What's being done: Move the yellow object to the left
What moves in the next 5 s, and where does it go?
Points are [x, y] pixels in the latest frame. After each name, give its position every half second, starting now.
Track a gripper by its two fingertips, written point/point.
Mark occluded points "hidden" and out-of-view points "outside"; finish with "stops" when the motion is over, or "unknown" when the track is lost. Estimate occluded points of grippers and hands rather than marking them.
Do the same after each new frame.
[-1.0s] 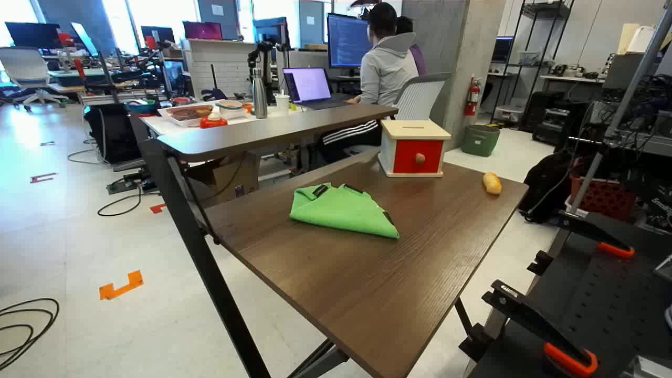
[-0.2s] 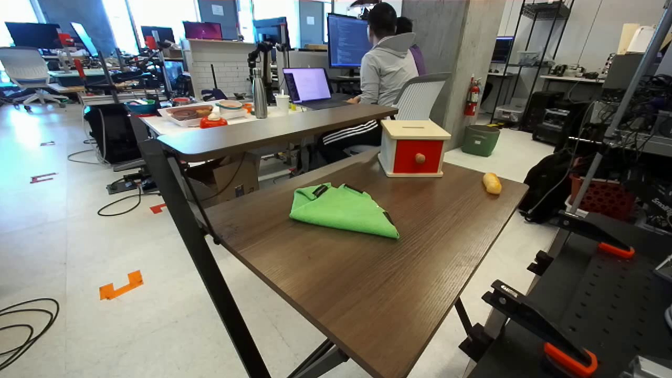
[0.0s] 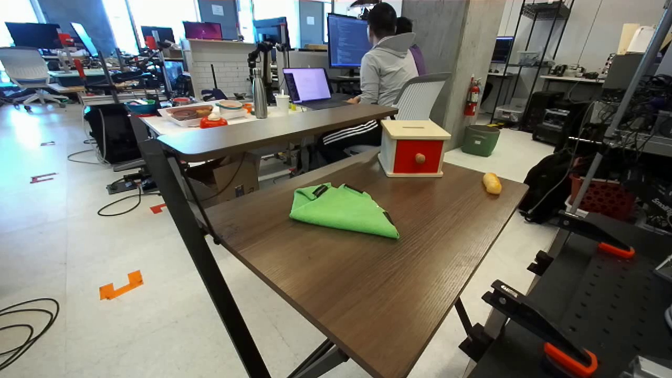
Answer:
yellow toy bread: [491, 184] [491, 184] [491, 184] [491, 184] [491, 184] [491, 184] [491, 184] [491, 184] [490, 181] [488, 148] [491, 117]
gripper: outside outside [566, 50]/[525, 47] [541, 116]/[502, 119] [535, 142]/[498, 146] [532, 160]/[495, 164] [523, 172]/[489, 177] [508, 179]/[481, 183] [493, 180]/[481, 182] [488, 147]/[475, 146] [486, 112]/[474, 111]

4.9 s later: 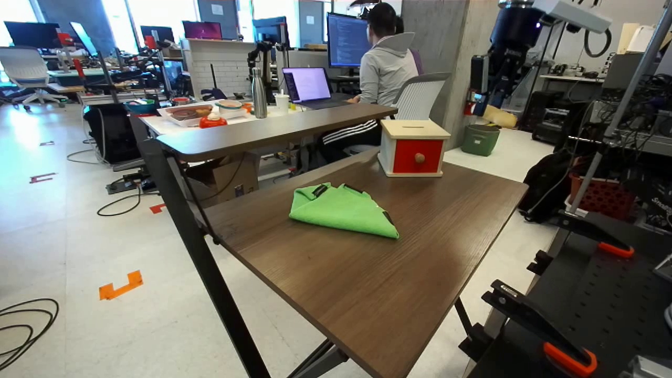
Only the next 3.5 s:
yellow toy bread: [498, 116] [473, 122] [453, 138] [410, 133] [388, 149] [381, 163] [376, 175] [372, 180]
gripper: [492, 117]/[479, 116] [460, 122]/[449, 123] [440, 135]/[430, 140] [403, 132]/[393, 136] [385, 147]/[375, 151] [379, 161]/[369, 165] [374, 174]/[364, 179] [372, 175]/[356, 184]

